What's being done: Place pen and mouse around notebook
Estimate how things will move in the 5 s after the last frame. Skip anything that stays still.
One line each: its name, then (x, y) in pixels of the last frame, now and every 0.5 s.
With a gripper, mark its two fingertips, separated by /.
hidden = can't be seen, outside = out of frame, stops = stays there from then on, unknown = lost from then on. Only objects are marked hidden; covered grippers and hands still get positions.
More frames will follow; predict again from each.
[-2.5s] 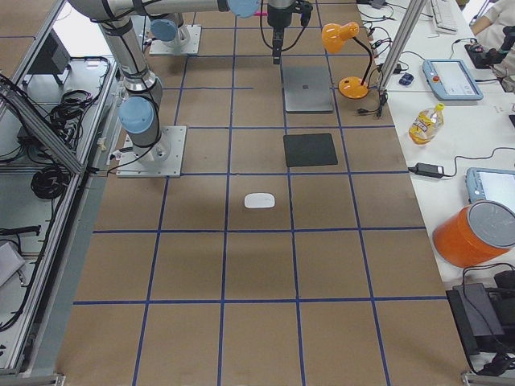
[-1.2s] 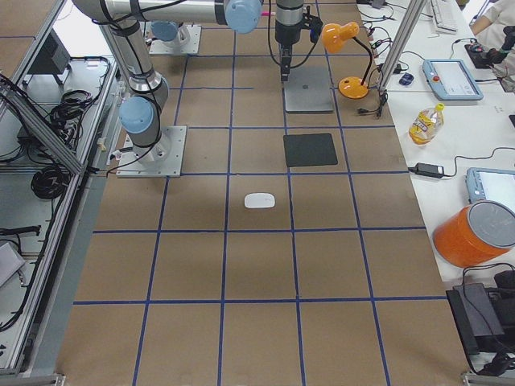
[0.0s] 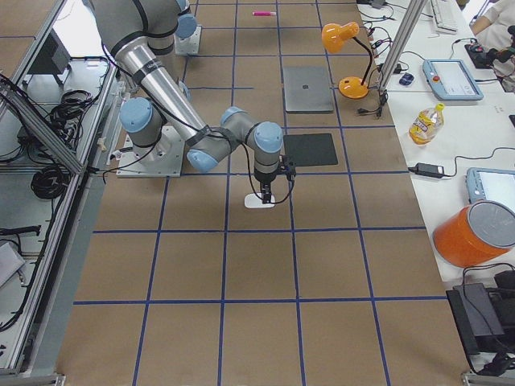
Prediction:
white computer mouse: (259, 200) (259, 200) (259, 200) (259, 200) (276, 182) (294, 163) (312, 144) stops
left gripper: outside outside outside (269, 8)/(269, 14) (269, 9)/(269, 14) (269, 9)/(269, 14) (269, 10)/(269, 14) (269, 4)/(271, 8) (271, 7)/(274, 10) (274, 17)/(276, 20) (276, 28)/(279, 29)
right gripper: (266, 203)/(266, 194) (265, 206)/(265, 195) (263, 208)/(263, 196) (262, 210)/(262, 197) (278, 191)/(278, 179) (296, 171)/(295, 159) (313, 151)/(313, 140) (316, 150)/(315, 140) (315, 145)/(314, 135) (311, 136)/(310, 126) (307, 127)/(307, 118)

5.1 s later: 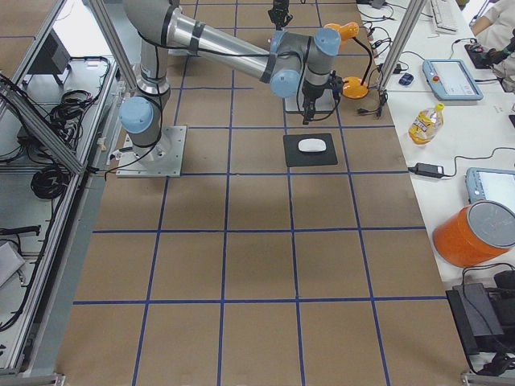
left gripper: (277, 30)/(280, 31) (273, 54)/(277, 55) (269, 69)/(273, 69) (267, 77)/(272, 77) (264, 79)/(274, 79) (268, 67)/(282, 68) (275, 51)/(290, 53) outside outside outside outside
right gripper: (306, 125)/(306, 116) (296, 90)/(296, 82) (286, 61)/(286, 54) stops

